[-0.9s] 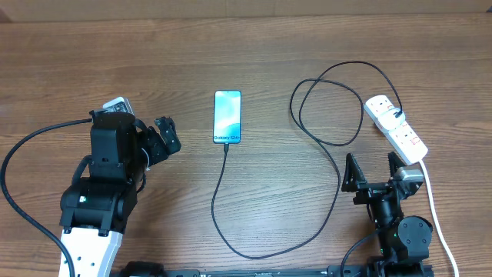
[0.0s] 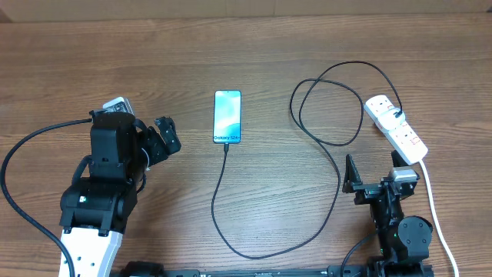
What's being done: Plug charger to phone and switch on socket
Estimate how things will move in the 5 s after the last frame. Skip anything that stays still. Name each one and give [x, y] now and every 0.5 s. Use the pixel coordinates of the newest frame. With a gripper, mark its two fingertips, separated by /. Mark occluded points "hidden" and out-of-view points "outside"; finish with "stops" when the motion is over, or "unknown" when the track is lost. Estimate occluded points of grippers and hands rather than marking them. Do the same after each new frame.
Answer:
robot's left gripper: [130, 143]/[168, 125] [130, 143]/[168, 125] [128, 152]/[167, 134] [130, 140]/[172, 133] [139, 149]/[183, 156] [140, 154]/[184, 163] [137, 152]/[181, 160] [143, 159]/[185, 167] [138, 162]/[179, 164] [131, 163]/[173, 163] [123, 165]/[165, 161]

